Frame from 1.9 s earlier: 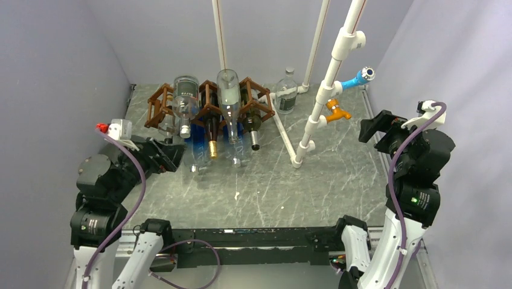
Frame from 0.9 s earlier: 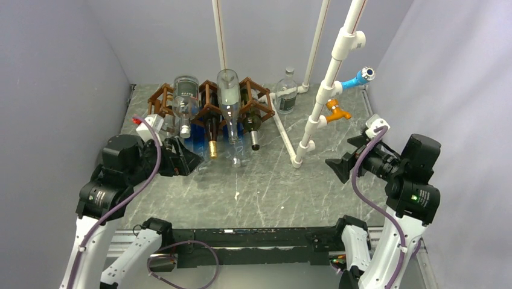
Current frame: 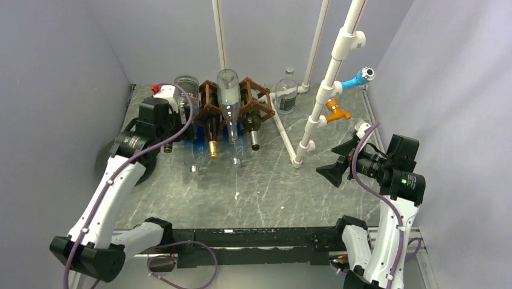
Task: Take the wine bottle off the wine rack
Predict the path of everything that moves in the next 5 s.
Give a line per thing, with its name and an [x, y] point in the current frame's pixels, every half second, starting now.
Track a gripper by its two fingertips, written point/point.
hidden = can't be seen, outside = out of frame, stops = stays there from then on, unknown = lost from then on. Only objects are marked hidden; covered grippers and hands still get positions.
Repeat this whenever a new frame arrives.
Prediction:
squat clear bottle with dark label: [186, 101] [186, 101] [186, 101] [186, 101] [186, 102] [184, 103] [181, 102] [186, 107] [197, 114] [223, 129] [247, 147]
robot's left gripper: [171, 130]/[195, 129] [175, 122]/[194, 120] [179, 124]/[195, 122] [182, 123]/[196, 121] [186, 123]/[193, 122] [182, 129]/[189, 128] [179, 127]/[186, 126] [185, 136]/[192, 135] [195, 143]/[201, 143] [215, 158]/[220, 159] [232, 174]/[238, 176]

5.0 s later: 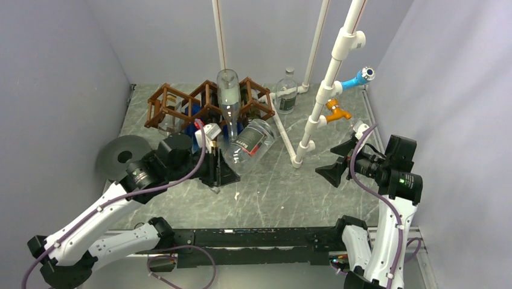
squat clear bottle with dark label: [250, 148] [257, 165] [263, 175] [268, 181] [272, 187] [277, 190] [281, 193] [284, 192] stops
robot's left gripper: [234, 176]/[239, 177] [244, 191]/[250, 193] [248, 198]/[255, 200] [257, 203]/[264, 204] [262, 206]/[269, 205] [265, 211]/[272, 211] [271, 211]/[279, 210] [274, 210]/[281, 209] [277, 207]/[290, 205] [277, 203]/[291, 199] [279, 199]/[293, 195]
robot's right gripper: [316, 168]/[330, 149] [316, 169]/[330, 150] [316, 171]/[329, 152] [315, 178]/[326, 158] [310, 193]/[314, 168] [302, 205]/[299, 178] [294, 208]/[287, 182] [293, 204]/[287, 179] stops

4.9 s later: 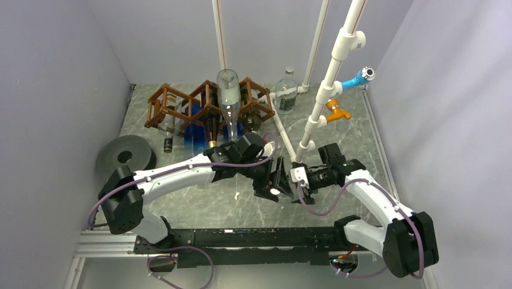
squat clear bottle with dark label: [286, 191] [286, 192] [285, 194] [284, 194] [284, 195] [284, 195] [291, 196] [307, 194] [325, 183] [342, 167] [352, 149]
robot's left gripper: [278, 200]/[292, 196] [282, 195]/[295, 192] [277, 193]/[290, 193] [254, 176]/[268, 183] [223, 166]/[240, 173] [217, 165]/[236, 172] [215, 165]/[234, 171] [212, 163]/[232, 172] [201, 140]/[224, 152] [193, 122]/[216, 135] [188, 126]/[211, 140]
robot's right gripper: [292, 203]/[286, 179] [298, 207]/[293, 183] [302, 204]/[299, 179] [301, 199]/[296, 172] [293, 196]/[287, 170] [285, 193]/[279, 173] [286, 189]/[284, 180] [306, 186]/[306, 176] [323, 172]/[327, 164] [344, 150]/[350, 144] [358, 129]/[365, 126]

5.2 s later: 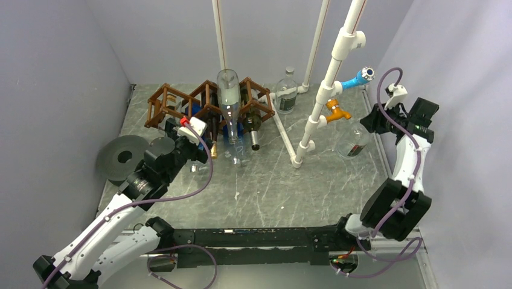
squat clear bottle with dark label: [354, 141] [351, 120] [346, 111] [341, 106] stops
robot's left gripper: [186, 126]/[210, 139] [180, 125]/[205, 137] [177, 125]/[202, 136] [177, 125]/[202, 136] [178, 125]/[203, 136] [178, 124]/[203, 136] [181, 125]/[206, 137] [187, 134]/[211, 143] [188, 147]/[210, 152] [196, 148]/[217, 150] [207, 143]/[227, 138]
robot's right gripper: [362, 120]/[369, 118] [361, 100]/[368, 100] [350, 89]/[358, 89] [344, 86]/[352, 86] [347, 75]/[367, 74] [360, 86]/[383, 86] [355, 114]/[379, 115] [348, 131]/[371, 130] [339, 144]/[361, 139] [326, 156]/[343, 147] [322, 162]/[337, 152]

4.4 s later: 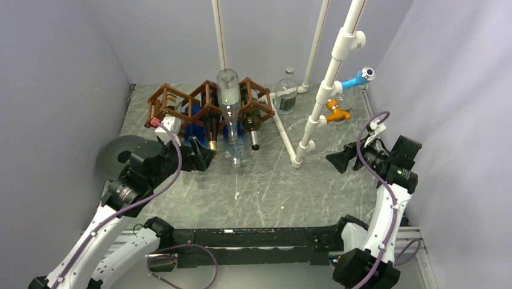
robot's left gripper: [194, 149]/[215, 151] [207, 145]/[226, 140] [209, 142]/[229, 134] [212, 132]/[233, 122] [221, 125]/[245, 119] [221, 121]/[244, 116] [221, 122]/[244, 119] [223, 123]/[245, 121] [225, 125]/[245, 122] [226, 124]/[241, 122] [228, 124]/[239, 122]
robot's right gripper: [327, 155]/[344, 146] [322, 162]/[337, 152] stops

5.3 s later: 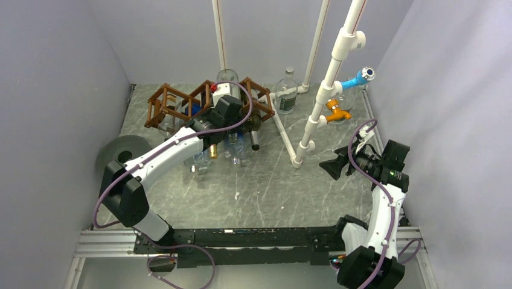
robot's left gripper: [228, 124]/[239, 122] [227, 124]/[239, 122] [227, 125]/[239, 123] [228, 125]/[239, 123] [224, 129]/[235, 128] stops

